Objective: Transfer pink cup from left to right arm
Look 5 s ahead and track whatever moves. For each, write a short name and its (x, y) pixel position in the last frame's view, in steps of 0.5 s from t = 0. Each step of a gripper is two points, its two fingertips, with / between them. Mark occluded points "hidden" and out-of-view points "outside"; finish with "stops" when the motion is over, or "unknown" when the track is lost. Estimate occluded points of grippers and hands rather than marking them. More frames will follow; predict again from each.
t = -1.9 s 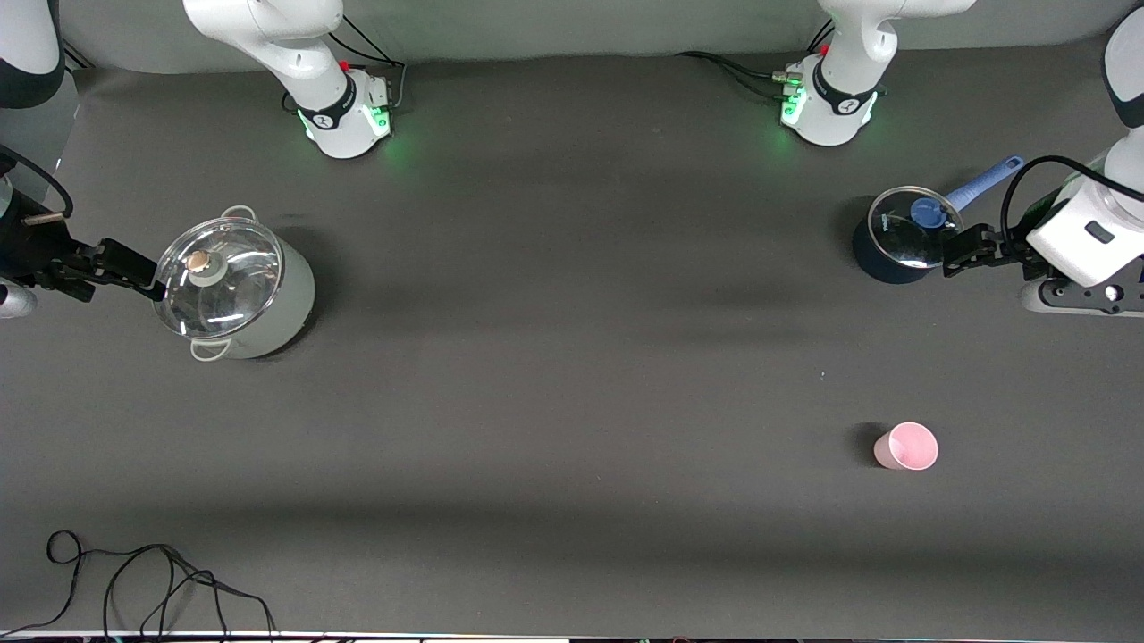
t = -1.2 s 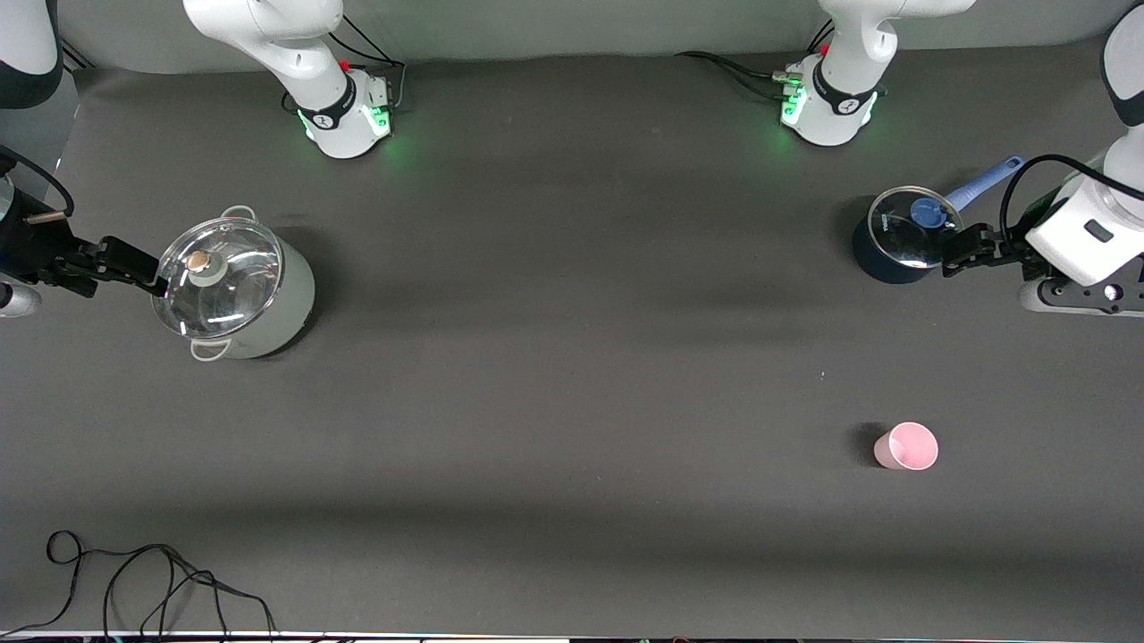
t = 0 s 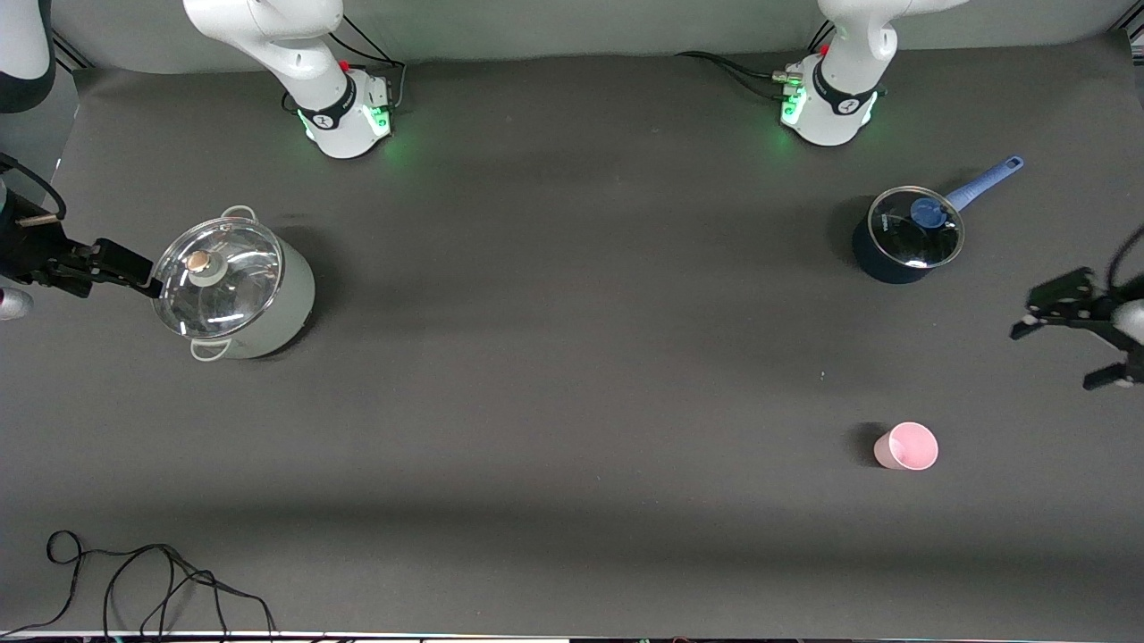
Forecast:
pink cup: (906, 446) (906, 446) (906, 446) (906, 446) (906, 446) (906, 446) (905, 445) (894, 445) (854, 446) (742, 424) (645, 363)
robot's left gripper: (1013, 336)/(1080, 382) (1040, 366)/(1087, 416) (1001, 392)/(1032, 444) (964, 398)/(994, 446) (923, 407)/(953, 452) (903, 418)/(935, 462) (879, 425)/(910, 469) (874, 437)/(895, 467) (833, 440)/(854, 472) (697, 421)/(719, 455) (616, 355)/(636, 393)

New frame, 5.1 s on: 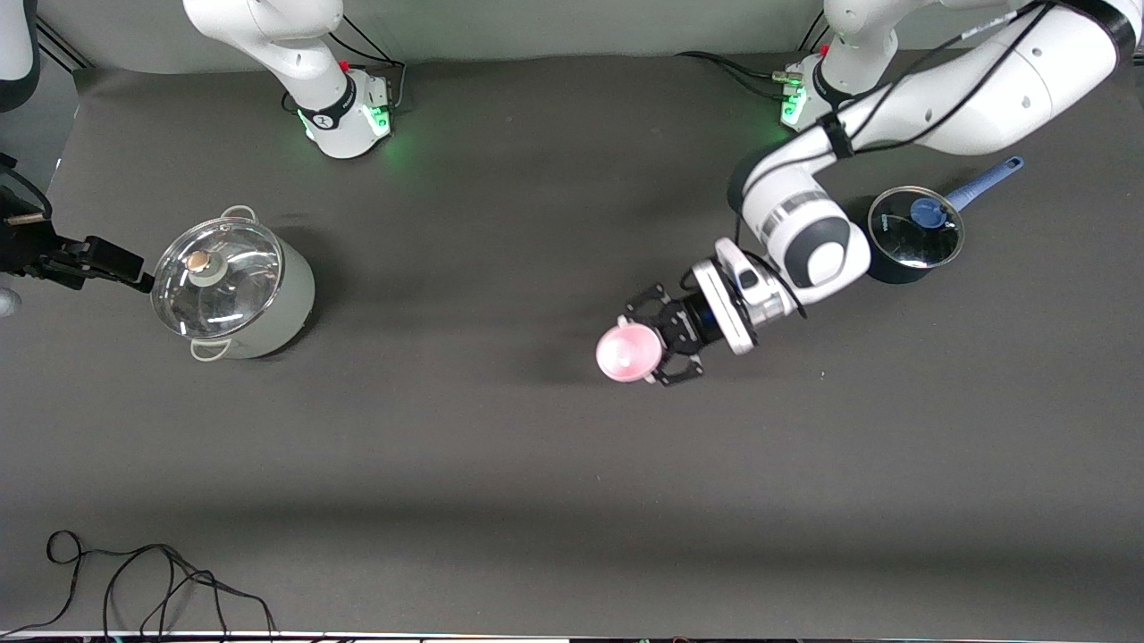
pink cup: (627, 352) (557, 275) (529, 248) (530, 251) (534, 255) (538, 257) (535, 256) (530, 254) (512, 259) (438, 273) (290, 260)
robot's left gripper: (604, 340)/(623, 379) (533, 254)/(545, 295) (516, 240)/(528, 281) (516, 241)/(528, 283) (520, 248)/(533, 290) (521, 251)/(535, 293) (521, 251)/(534, 292) (517, 246)/(530, 287) (519, 247)/(536, 296) (537, 263)/(560, 321) (582, 306)/(616, 356)
robot's right gripper: (86, 283)/(150, 287) (155, 265)/(197, 291) (314, 216)/(344, 264) (454, 213)/(475, 272) (482, 195)/(505, 256) (497, 201)/(520, 261) (507, 220)/(520, 253) (513, 239)/(515, 244) (503, 245)/(504, 248) (421, 245)/(423, 248) (267, 245)/(269, 247)

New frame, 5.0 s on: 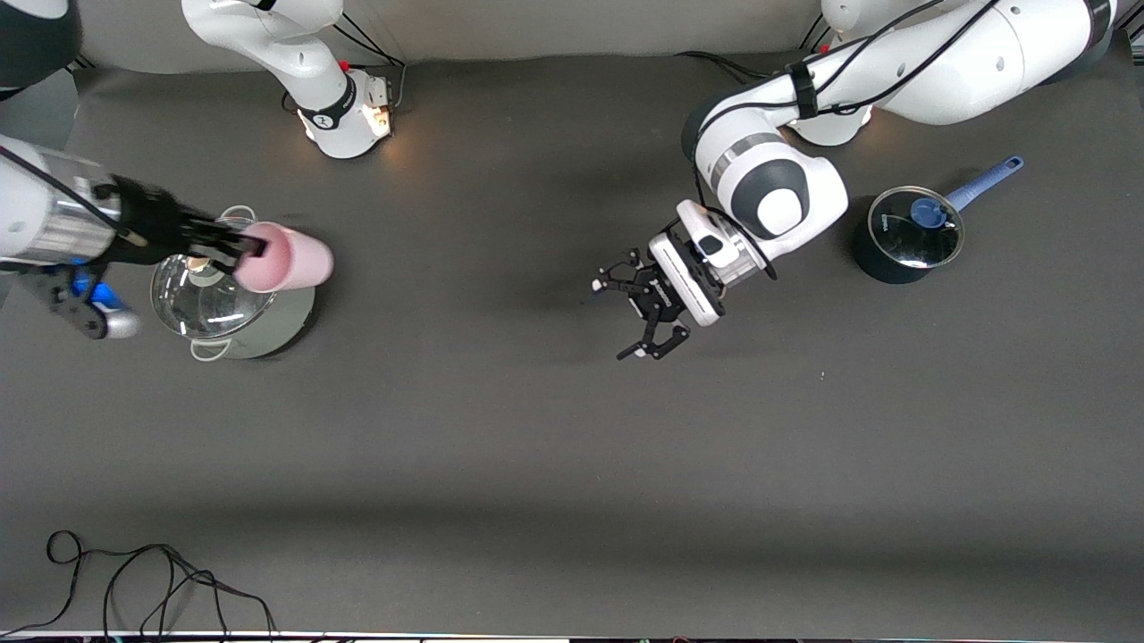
pink cup: (284, 259) (213, 285) (232, 312) (286, 341) (314, 347) (336, 348) (352, 355) stops
robot's left gripper: (584, 307)/(617, 357) (600, 323)/(638, 368) (607, 330)/(645, 372) (631, 351)/(671, 390) (652, 388)/(691, 419) (676, 419)/(705, 438) (736, 384)/(763, 399) (866, 342)/(913, 357) (953, 306)/(1017, 317) (955, 293)/(1024, 291) (957, 287)/(1028, 283)
robot's right gripper: (261, 246)/(263, 248) (188, 283)/(192, 284) (211, 316)/(214, 316) (264, 345)/(266, 345) (293, 348)/(295, 348) (320, 348)/(322, 348) (333, 358)/(335, 358) (309, 366)/(342, 368) (227, 336)/(278, 336) (125, 264)/(190, 267) (108, 245)/(173, 251)

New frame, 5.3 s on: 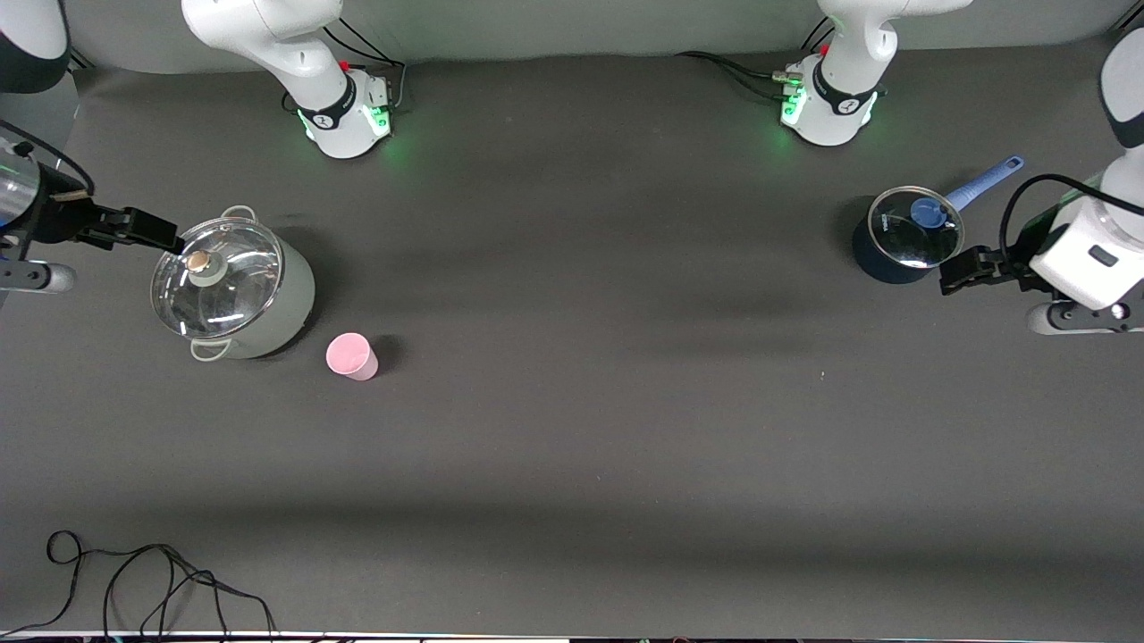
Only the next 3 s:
robot's left gripper: (946, 288)/(1018, 285) (954, 285)/(1027, 286) (953, 285)/(1027, 284) (963, 284)/(1038, 283) stops

